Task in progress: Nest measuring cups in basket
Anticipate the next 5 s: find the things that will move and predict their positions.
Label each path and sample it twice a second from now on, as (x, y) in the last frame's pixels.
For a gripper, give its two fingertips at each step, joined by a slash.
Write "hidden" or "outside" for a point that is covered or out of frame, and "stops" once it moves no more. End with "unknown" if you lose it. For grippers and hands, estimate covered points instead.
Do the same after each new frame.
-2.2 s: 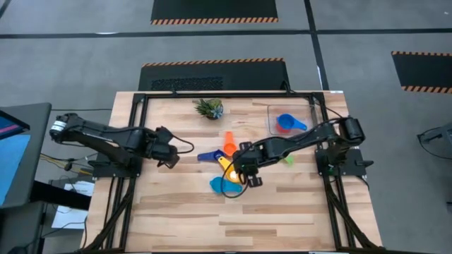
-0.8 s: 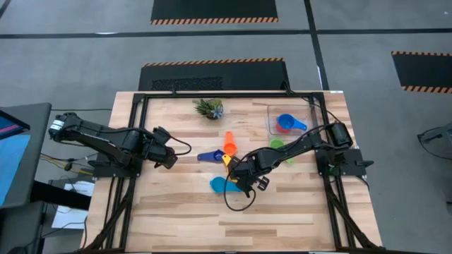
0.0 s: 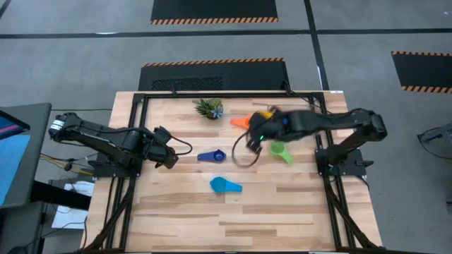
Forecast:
yellow measuring cup: (263, 117) (293, 118) (295, 123) (296, 125) (295, 125) (290, 124) stops
robot's right gripper: (253, 128)/(253, 128) (278, 114)/(278, 114) (281, 122)/(281, 122) (284, 120)/(284, 120) (281, 123)/(281, 123) (278, 123)/(281, 123) (279, 126)/(285, 124) (274, 125)/(281, 122) (262, 146)/(267, 143) (271, 157)/(276, 154) (269, 160)/(273, 155)

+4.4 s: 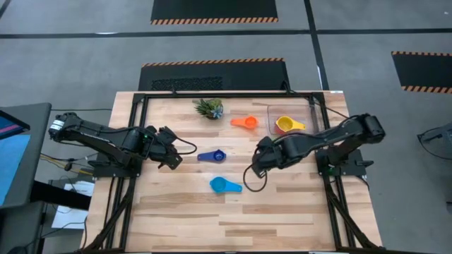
robot's right gripper: (265, 159)/(269, 156) (272, 156)/(276, 152) (242, 171)/(245, 167) (227, 171)/(230, 167) (241, 168)/(244, 164) (238, 173)/(240, 169) (250, 165)/(253, 161) (282, 146)/(285, 143) (276, 144)/(278, 142) (273, 154)/(275, 151) (275, 156)/(277, 153)

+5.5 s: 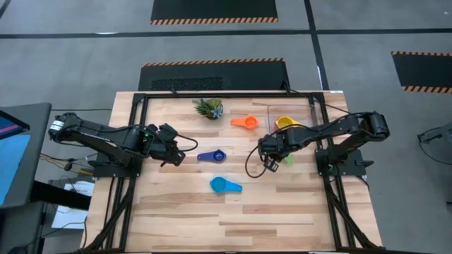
green measuring cup: (280, 150) (281, 150) (281, 151) (281, 151) (281, 150) hidden hidden hidden hidden (297, 105) (299, 109)
robot's right gripper: (273, 155)/(275, 152) (273, 154)/(275, 151) (273, 154)/(276, 148) (273, 157)/(278, 148) (275, 158)/(279, 151) (273, 157)/(276, 152) (270, 161)/(270, 161) (275, 132)/(275, 132) (289, 107)/(289, 107) (289, 104)/(289, 104) (290, 115)/(290, 114)

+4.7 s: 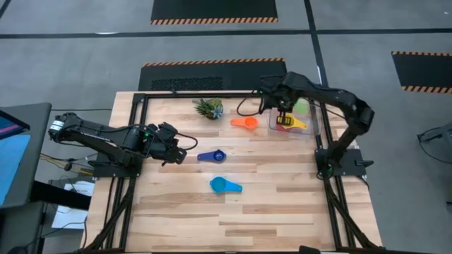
green measuring cup: (297, 105) (300, 112) (297, 116) (297, 121) (295, 122) stops
robot's left gripper: (178, 140)/(178, 140) (178, 140)/(178, 140) (178, 140)/(178, 140) (178, 140)/(178, 140) (178, 140)/(178, 140) (178, 140)/(178, 140) (178, 140)/(178, 140) (178, 139)/(178, 139) (178, 139)/(178, 139) (178, 139)/(178, 139) (206, 157)/(206, 157)
robot's right gripper: (287, 108)/(287, 108) (294, 119)/(294, 118) (291, 123)/(291, 123) (291, 127)/(291, 126) (291, 130)/(290, 128) (292, 127)/(292, 124) (292, 127)/(292, 124) (293, 123)/(294, 120) (281, 121)/(283, 118) (254, 143)/(256, 140) (263, 148)/(265, 146)

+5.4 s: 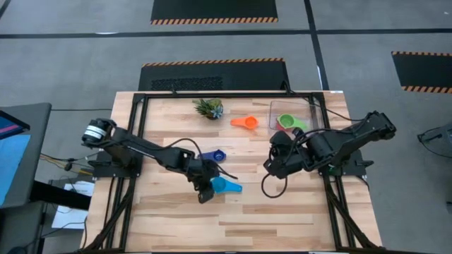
turquoise measuring cup: (225, 186) (225, 186) (225, 186) (225, 186) (224, 186) (222, 186) (225, 177) (244, 146) (257, 121) (275, 142) (272, 150)
robot's left gripper: (214, 192)/(214, 192) (219, 191)/(218, 195) (219, 191)/(217, 195) (218, 188)/(216, 192) (216, 188)/(213, 192) (215, 185)/(212, 189) (215, 185)/(214, 186) (238, 157)/(238, 158) (256, 134)/(256, 134) (274, 152)/(274, 152) (270, 160)/(270, 160)

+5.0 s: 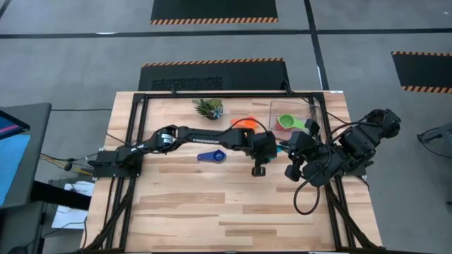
turquoise measuring cup: (272, 150) (269, 157) stops
navy measuring cup: (213, 156) (213, 156) (213, 156) (213, 156) (213, 156) (213, 156) (215, 159) (216, 161) (219, 163) (221, 166) (224, 168)
robot's left gripper: (270, 160)/(270, 160) (265, 164)/(265, 165) (266, 160)/(266, 168) (224, 145)/(224, 149) (202, 143)/(202, 143) (203, 147)/(203, 147) (203, 148)/(203, 148) (205, 152)/(205, 152) (218, 159)/(218, 159) (210, 173)/(210, 173) (213, 159)/(213, 159)
robot's right gripper: (278, 147)/(280, 144) (278, 147)/(280, 144) (279, 151)/(281, 148) (281, 155)/(282, 151) (281, 154)/(283, 151) (280, 154)/(282, 150) (281, 154)/(282, 151) stops

